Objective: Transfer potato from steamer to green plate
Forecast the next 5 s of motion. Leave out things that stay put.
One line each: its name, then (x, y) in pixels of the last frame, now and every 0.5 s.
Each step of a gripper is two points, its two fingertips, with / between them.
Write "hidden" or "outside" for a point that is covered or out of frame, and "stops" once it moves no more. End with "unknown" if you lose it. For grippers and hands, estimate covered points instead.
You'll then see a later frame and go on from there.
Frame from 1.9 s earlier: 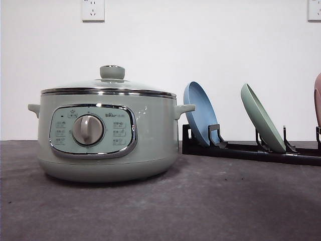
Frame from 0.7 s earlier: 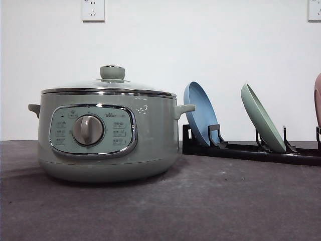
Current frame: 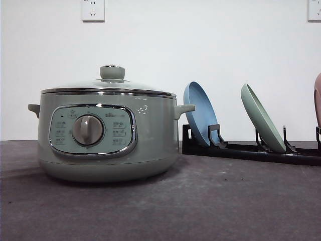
green plate: (263, 118) (263, 118) (263, 118) (263, 118) (263, 118) (263, 118) (263, 113) (253, 73) (270, 15) (292, 4) (293, 56)
right gripper: outside outside (258, 0)/(290, 13) (225, 53)/(261, 70) (227, 70)/(258, 83) (232, 86)/(254, 92) (238, 87)/(250, 87) (238, 43)/(244, 41) outside outside (282, 54)/(292, 46)

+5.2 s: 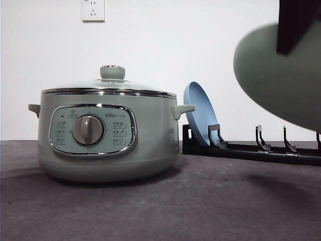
green plate: (293, 77) (285, 139) (278, 184) (277, 196) stops
left gripper: outside outside outside outside outside outside outside (44, 13)/(81, 6) (84, 51)/(125, 38) (98, 77)/(138, 70) (101, 78)/(132, 76)
right gripper: (282, 54)/(292, 46) (270, 136)/(280, 126) (251, 197)/(259, 185) (222, 191)/(249, 172) (188, 102)/(234, 108) outside outside outside outside outside outside

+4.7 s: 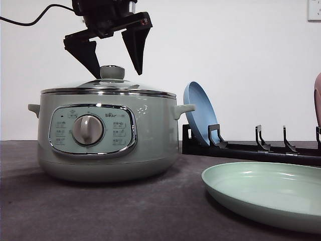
glass steamer lid: (109, 85) (109, 85) (108, 67) (106, 49) (98, 24) (59, 27) (18, 32) (9, 34) (9, 35) stops
left gripper: (100, 79)/(140, 74) (102, 77)/(126, 77) (99, 55)/(124, 56) (96, 33)/(122, 35) (87, 5)/(114, 5) (48, 9)/(72, 9) (8, 16)/(29, 17) (0, 18)/(20, 19) (0, 19)/(19, 20) stops
right gripper: outside outside outside outside outside outside outside outside outside (98, 78)/(136, 93) (98, 99)/(134, 109)

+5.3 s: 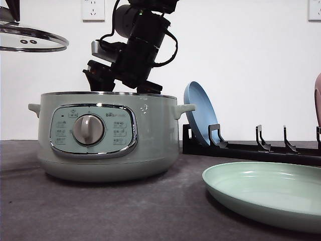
brown potato: hidden hidden hidden (119, 70) (171, 23) (275, 14) (291, 90) (286, 176) (288, 181) stops
right gripper: (98, 115)/(131, 123) (100, 121)/(128, 127) (103, 117)/(127, 121) (107, 77)/(133, 76) (160, 21)/(190, 19) (268, 10)/(299, 5) (279, 88)/(314, 83) (268, 177)/(308, 173) (264, 164)/(306, 162) (256, 134)/(301, 138) outside

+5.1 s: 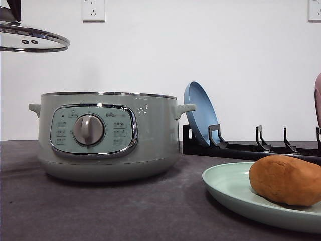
glass steamer lid: (8, 37) (27, 34) (61, 30) (87, 39) (97, 49) (104, 63) (108, 79) (109, 85) stops
left gripper: (0, 20)/(19, 21) (16, 17)/(40, 19) (50, 12)/(78, 14) (77, 20)/(106, 23) (87, 31)/(115, 33) (95, 47)/(121, 48) (100, 66)/(125, 67) (103, 77)/(127, 77) stops

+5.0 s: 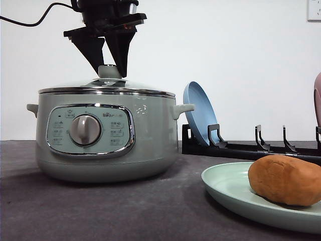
left gripper: (100, 76)/(124, 77) (99, 76)/(123, 76) (92, 71)/(131, 67) outside outside outside outside outside outside outside outside

